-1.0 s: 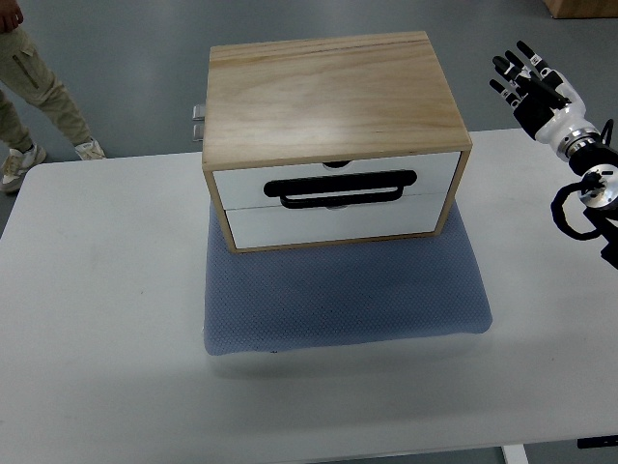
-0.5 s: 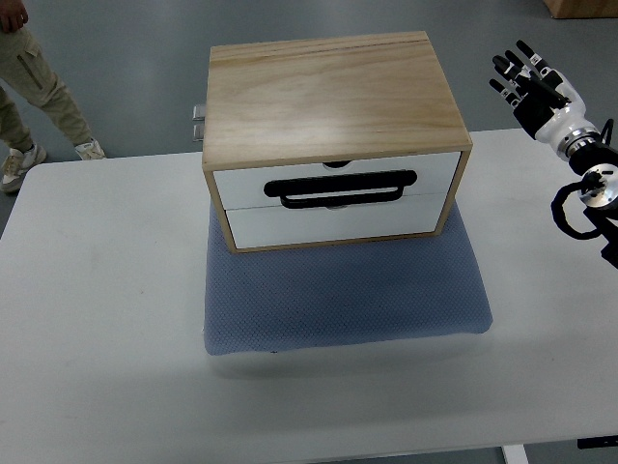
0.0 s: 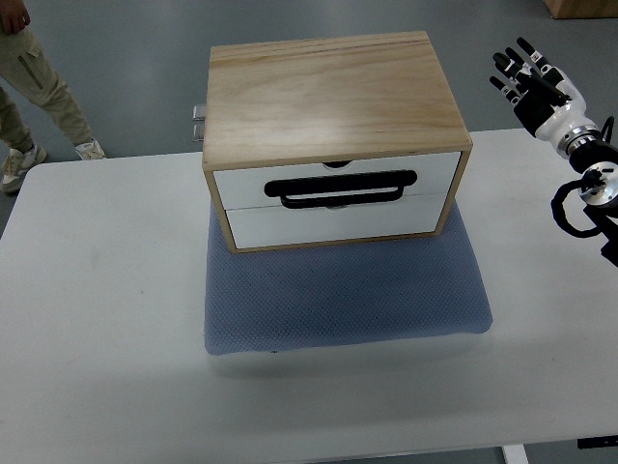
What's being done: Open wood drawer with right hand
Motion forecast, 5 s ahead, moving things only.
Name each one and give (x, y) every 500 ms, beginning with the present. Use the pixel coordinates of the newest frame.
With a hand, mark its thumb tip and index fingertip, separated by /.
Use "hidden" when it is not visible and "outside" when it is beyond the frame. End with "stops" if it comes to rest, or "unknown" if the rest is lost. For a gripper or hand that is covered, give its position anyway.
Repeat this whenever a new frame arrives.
black and white robot hand: (518, 75)/(519, 40) (526, 66)/(526, 28) (538, 27)/(532, 6) (444, 29)/(435, 9) (395, 102)/(346, 40) (375, 187)/(310, 127) (363, 232)/(297, 182) (360, 232)/(304, 182) (368, 242)/(316, 188) (371, 244)/(320, 192) (377, 256)/(319, 206)

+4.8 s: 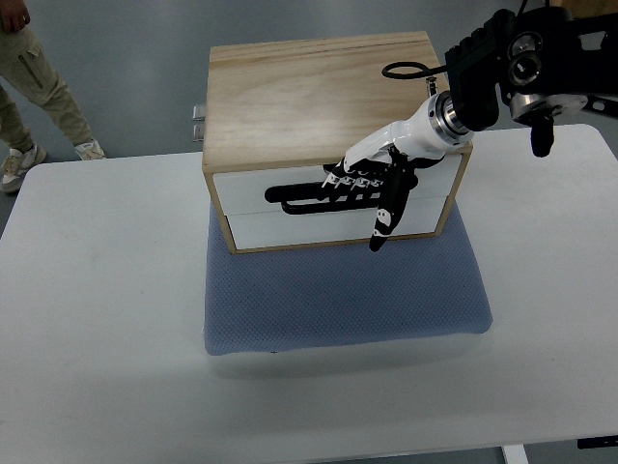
white-fronted wooden drawer with black handle: (338, 185) (339, 192) (340, 199) (342, 205) (344, 210) stops
black and white robot hand: (374, 249)/(319, 198) (381, 264)/(319, 215) (388, 279)/(320, 232) (397, 291)/(325, 245) (406, 302)/(331, 255) (409, 301)/(331, 252) (390, 234)/(313, 174) (356, 111)/(288, 34) outside outside outside

